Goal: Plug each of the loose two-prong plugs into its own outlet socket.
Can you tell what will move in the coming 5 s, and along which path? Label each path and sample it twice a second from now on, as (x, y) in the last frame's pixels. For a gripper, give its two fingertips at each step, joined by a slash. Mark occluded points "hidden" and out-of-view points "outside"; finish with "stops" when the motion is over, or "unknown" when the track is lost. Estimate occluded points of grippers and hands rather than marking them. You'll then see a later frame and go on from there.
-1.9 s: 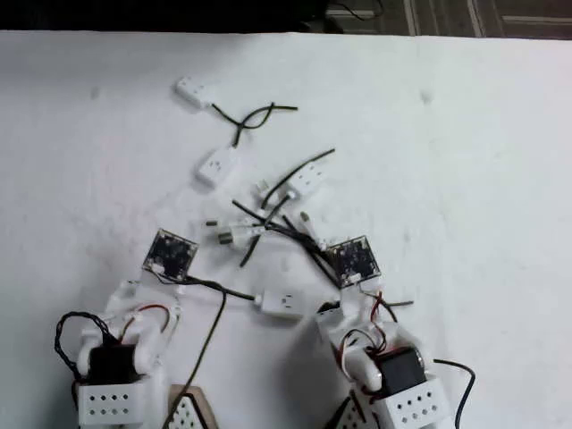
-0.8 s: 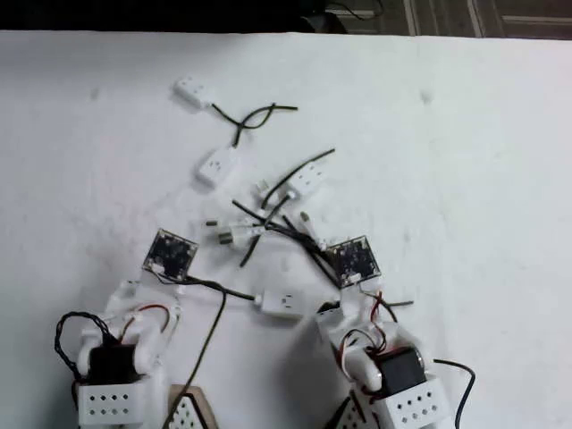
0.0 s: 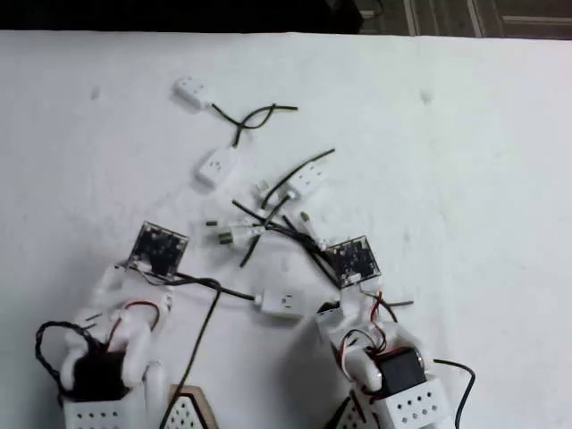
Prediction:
white outlet socket with cord: (273, 302) (273, 302) (273, 302) (275, 300) hidden hidden (236, 276) (235, 289) (237, 302) (240, 312) (243, 321)
white outlet socket with cord: (303, 183) (303, 183) (303, 183) (313, 185) (315, 186) stops
left gripper: (145, 266)/(156, 270) (157, 241)/(164, 245) (242, 270)/(244, 300) (269, 282)/(270, 327) (271, 279)/(276, 321) (261, 275)/(269, 310) (233, 268)/(241, 298) (221, 272)/(233, 298) (226, 285)/(236, 314) (232, 296)/(240, 326) (237, 306)/(242, 335)
right gripper: (329, 304)/(340, 300) (329, 304)/(340, 300) (357, 296)/(370, 294) (379, 282)/(392, 281) stops

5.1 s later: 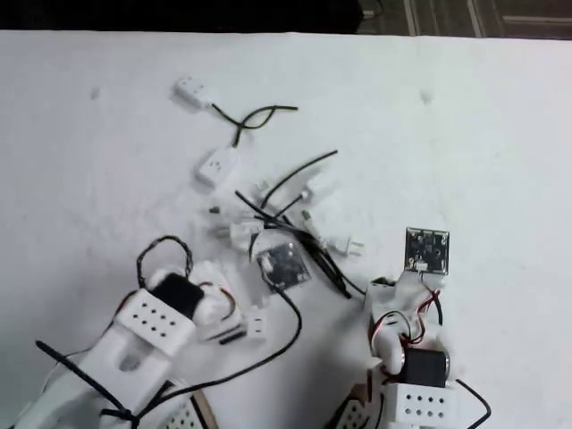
white outlet socket with cord: (244, 324) (244, 324) (241, 315) (228, 286) (220, 273) stops
white two-prong plug with cord: (315, 234) (315, 234) (315, 234) (315, 234) (315, 234) (315, 234) (315, 234) (315, 234) (315, 234) hidden (373, 208)
left gripper: (238, 309)/(243, 338) (235, 309)/(245, 360) (232, 302)/(245, 350) (220, 277)/(238, 306) (202, 257)/(236, 285) (173, 257)/(208, 277) (143, 257)/(180, 270) (143, 270)/(178, 275) (137, 270)/(171, 274) stops
right gripper: (381, 281)/(393, 281) (381, 281)/(393, 281) (381, 281)/(393, 281) (381, 281)/(393, 281) (381, 279)/(395, 277) (380, 270)/(402, 261) (380, 261)/(409, 244) (341, 238)/(366, 218) (302, 232)/(325, 220) (324, 214)/(342, 206) (367, 201)/(384, 197)

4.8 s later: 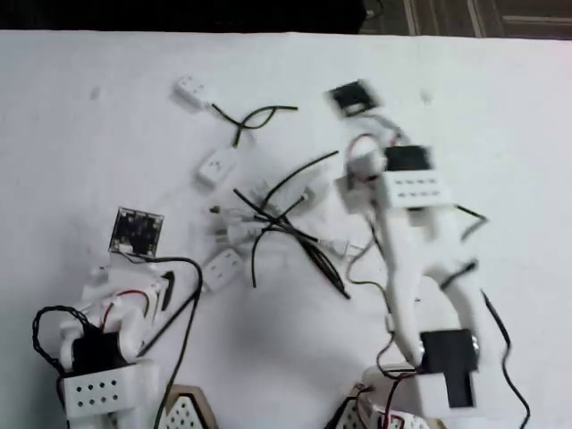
white two-prong plug with cord: (366, 206) (383, 213) (407, 221) (407, 224) (401, 225) (405, 225) (400, 228) (396, 227) (391, 228) (373, 220) (354, 218)
right gripper: (357, 198)/(374, 194) (382, 204)/(399, 202) (409, 210)/(417, 224) (412, 214)/(419, 232) (404, 227)/(481, 227) (404, 246)/(460, 168) (396, 242)/(413, 184) (391, 240)/(398, 209) (386, 240)/(397, 219) (368, 231)/(382, 214) (351, 228)/(365, 213)

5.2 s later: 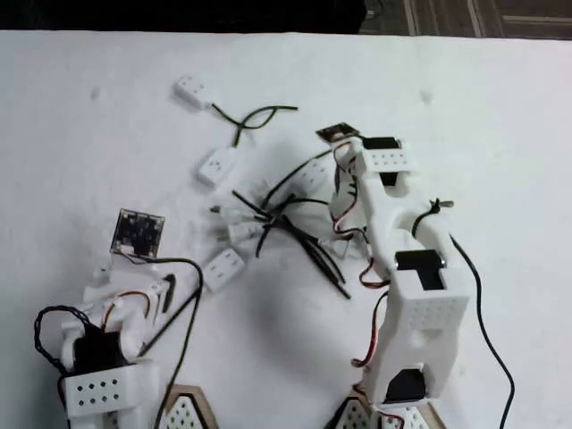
white two-prong plug with cord: (347, 220) (359, 234) (361, 237) (375, 249) (392, 263) (400, 269) (398, 272) (391, 275) (383, 274) (365, 258) (356, 252)
right gripper: (344, 229)/(358, 214) (355, 240)/(369, 226) (356, 244)/(371, 230) (370, 255)/(384, 241) (387, 267)/(401, 254) (395, 273)/(409, 260) (393, 278)/(407, 264) (388, 285)/(401, 269) (379, 287)/(393, 269) (360, 268)/(375, 253) (351, 264)/(367, 250)

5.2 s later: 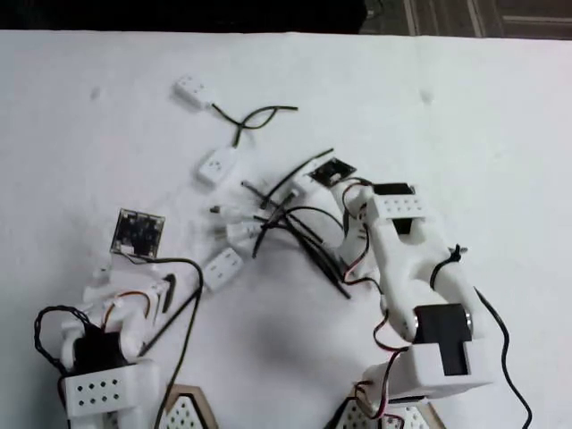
white two-prong plug with cord: (355, 253) (358, 268) (361, 266) (340, 243) (291, 228) hidden hidden hidden (274, 272) (263, 263) (256, 256)
left gripper: (139, 273)/(173, 278) (139, 273)/(173, 278) (135, 266)/(169, 270) (131, 245)/(160, 247) (143, 227)/(162, 230) (198, 245)/(212, 253) (241, 259)/(252, 271) (207, 247)/(217, 254) (141, 230)/(149, 230) (132, 248)/(142, 250) (128, 256)/(140, 258)
right gripper: (350, 266)/(366, 253) (352, 278)/(368, 264) (354, 273)/(370, 259) (334, 257)/(350, 246) (285, 261)/(299, 250) (263, 271)/(276, 260) (244, 279)/(257, 269) (248, 277)/(261, 268) (254, 268)/(269, 261) (235, 256)/(250, 249) (226, 250)/(242, 243)

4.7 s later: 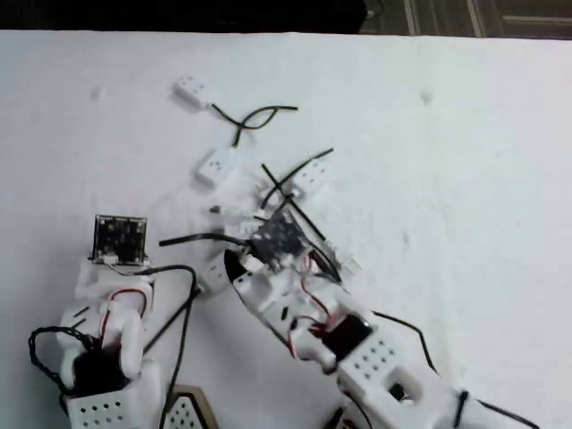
white two-prong plug with cord: (259, 259) (253, 254) (247, 249) (241, 244) (240, 250) (240, 250) (250, 257) (252, 260) (247, 260) (240, 258) (232, 254)
left gripper: (128, 256)/(139, 257) (129, 256)/(140, 258) (130, 257)/(141, 259) (130, 257)/(142, 259) (130, 257)/(142, 259) (130, 257)/(142, 259) (130, 257)/(142, 259) (130, 257)/(142, 259) (132, 258)/(144, 260) (148, 263)/(164, 269) (175, 270)/(196, 283)
right gripper: (227, 251)/(243, 245) (226, 249)/(241, 242) (224, 246)/(240, 240) (223, 244)/(238, 237) (224, 245)/(240, 238) (224, 247)/(240, 240) (227, 256)/(242, 247) (227, 260)/(243, 251) (231, 257)/(248, 247) (249, 254)/(267, 244) (275, 252)/(294, 243)

